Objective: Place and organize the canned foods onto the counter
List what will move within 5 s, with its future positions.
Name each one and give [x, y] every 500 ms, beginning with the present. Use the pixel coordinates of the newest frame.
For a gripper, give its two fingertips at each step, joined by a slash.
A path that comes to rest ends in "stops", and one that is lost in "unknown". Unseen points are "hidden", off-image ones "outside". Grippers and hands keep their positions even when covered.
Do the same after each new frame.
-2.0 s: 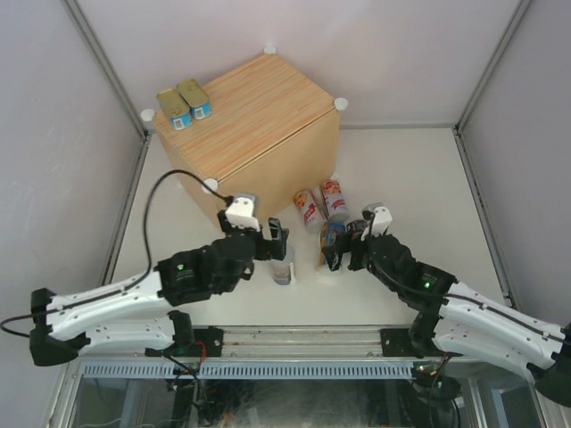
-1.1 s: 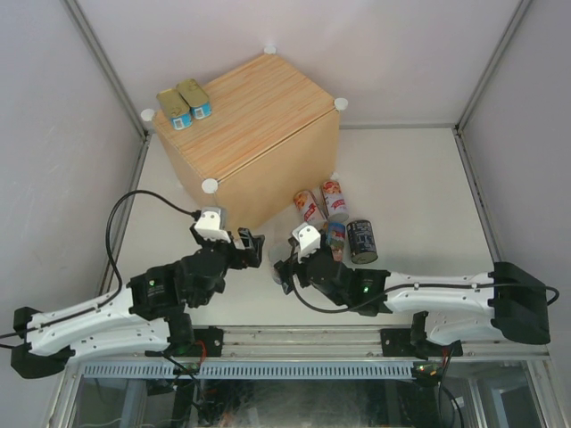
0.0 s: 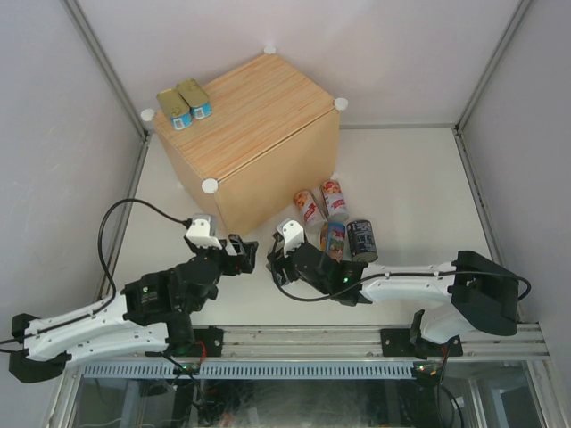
blue can with plastic lid and spoon: [282, 264] [282, 264] [281, 251] [281, 191] [280, 130] [281, 88] [286, 75] stops
robot's left gripper: [228, 240]/[256, 242] [226, 242]/[254, 243] [224, 243]/[252, 244] [224, 243]/[252, 244] [229, 241]/[257, 243] [243, 243]/[270, 248] [251, 240]/[278, 245] [256, 238]/[283, 243] [256, 238]/[284, 244] [257, 238]/[285, 244] [260, 233]/[289, 240]
robot's right gripper: [269, 264]/[285, 250] [270, 267]/[286, 252] [271, 251]/[288, 235] [267, 195]/[289, 178] [270, 119]/[296, 104] [270, 70]/[294, 59] [280, 60]/[302, 52] [276, 60]/[297, 51] [270, 59]/[296, 49] [269, 63]/[296, 52] [276, 57]/[304, 45]

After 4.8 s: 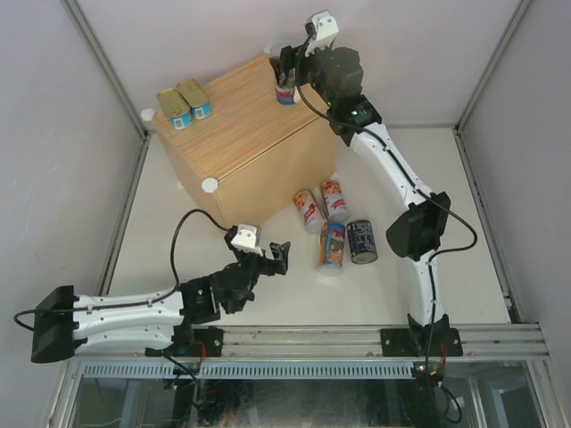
blue can with plastic lid and spoon: [285, 73] [285, 73] [285, 73] [279, 67] [271, 60] [266, 54] stops
robot's left gripper: [260, 235]/[288, 242] [261, 234]/[290, 241] [262, 233]/[291, 240] [263, 229]/[292, 236] [261, 227]/[291, 233] [259, 226]/[289, 231] [257, 228]/[287, 233] [255, 230]/[284, 237] [258, 231]/[288, 239] [262, 225]/[294, 232] [280, 233]/[311, 243]
robot's right gripper: [272, 58]/[300, 47] [291, 77]/[312, 69] [295, 87]/[303, 84] [288, 89]/[296, 86] [278, 78]/[286, 75] [275, 75]/[285, 71] [274, 71]/[286, 67] [279, 80]/[298, 74] [317, 144]/[341, 139] [332, 165]/[358, 160] [347, 183]/[376, 181]

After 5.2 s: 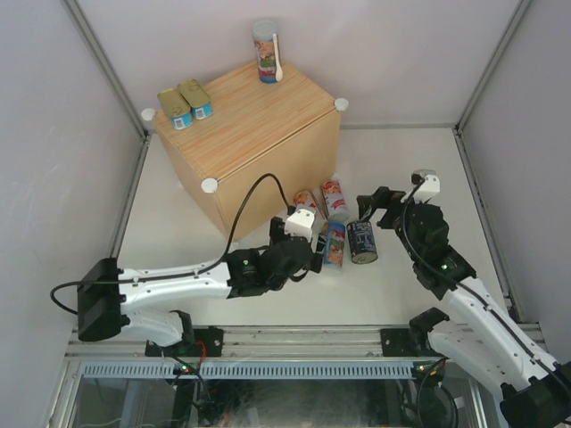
orange and blue can with spoon: [332, 247] [332, 247] [332, 247] [332, 247] [333, 248] [330, 253] [323, 261] [311, 261] [306, 259] [302, 264] [302, 267]
robot's left gripper: [292, 236]/[322, 247] [311, 243]/[338, 253] [320, 249]/[346, 257] [317, 252]/[343, 261] [320, 257]/[342, 263] [316, 263]/[338, 270] [312, 264]/[333, 272] [295, 262]/[316, 274] [292, 252]/[311, 268] [289, 260]/[306, 279] [292, 268]/[308, 287]
robot's right gripper: [360, 196]/[390, 198] [370, 206]/[398, 212] [372, 207]/[400, 214] [374, 208]/[401, 215] [373, 209]/[400, 215] [375, 209]/[401, 215] [376, 212]/[402, 218] [375, 215]/[401, 221] [371, 217]/[397, 222] stops

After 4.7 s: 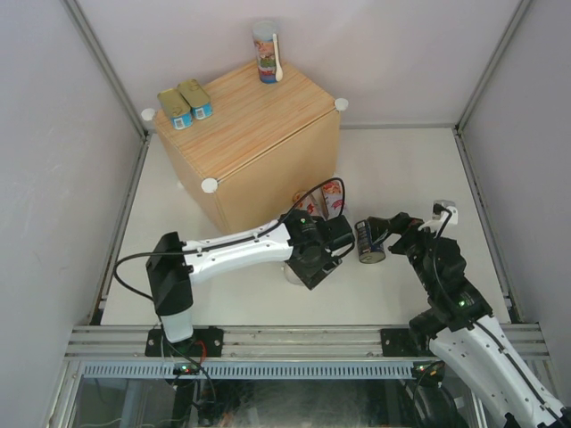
robot's left gripper: [291, 265]/[307, 284] [293, 269]/[308, 288] [294, 270]/[309, 289] [294, 263]/[314, 288] [284, 248]/[309, 272] [280, 253]/[305, 276] [286, 262]/[312, 283] [291, 254]/[319, 273] [294, 253]/[321, 273] [300, 256]/[320, 271] [295, 257]/[315, 272]
robot's right gripper: [369, 218]/[395, 223] [371, 217]/[397, 223] [371, 217]/[397, 222] [370, 217]/[397, 222] [366, 220]/[393, 224] [354, 228]/[383, 229] stops

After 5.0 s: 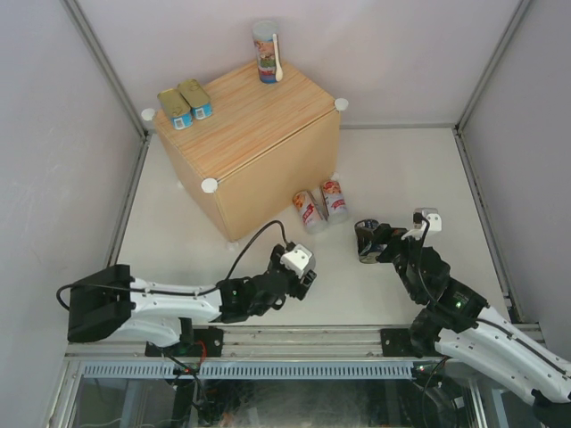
orange and blue can with spoon: [302, 270] [300, 261] [299, 236] [295, 186] [293, 132] [295, 94] [293, 85] [295, 77] stops
robot's left gripper: [294, 257]/[314, 273] [290, 250]/[309, 267] [289, 219]/[312, 236] [284, 164]/[311, 180] [281, 107]/[311, 119] [285, 74]/[312, 83] [283, 69]/[307, 74] [283, 60]/[308, 65] [285, 60]/[309, 65] [280, 51]/[313, 56] [277, 47]/[311, 52]
robot's right gripper: [357, 228]/[386, 229] [358, 228]/[387, 229] [359, 226]/[388, 227] [358, 222]/[387, 223] [355, 219]/[384, 220] [349, 215]/[378, 215] [345, 217]/[374, 214] [341, 218]/[369, 215] stops

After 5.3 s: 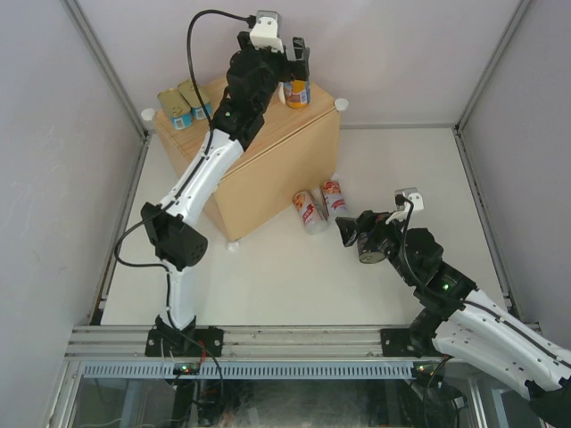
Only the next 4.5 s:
red and white can: [309, 211] [309, 211] [309, 211] [309, 211] [309, 211] [308, 214] [308, 220] [310, 245] [312, 260] [306, 263]
robot's left gripper: [272, 45]/[307, 49] [254, 42]/[292, 46] [247, 103]/[288, 114] [273, 183]/[308, 199] [261, 200]/[295, 213] [257, 202]/[291, 215] [257, 205]/[291, 218] [254, 207]/[288, 219] [255, 211]/[289, 224] [248, 213]/[284, 227]
robot's right gripper: [338, 217]/[366, 213] [338, 216]/[367, 213] [325, 222]/[355, 218] [299, 220]/[328, 212] [294, 223]/[320, 214] [295, 228]/[321, 219] [299, 230]/[317, 224] [304, 251]/[323, 242] [304, 263]/[322, 252] [294, 261]/[314, 250]

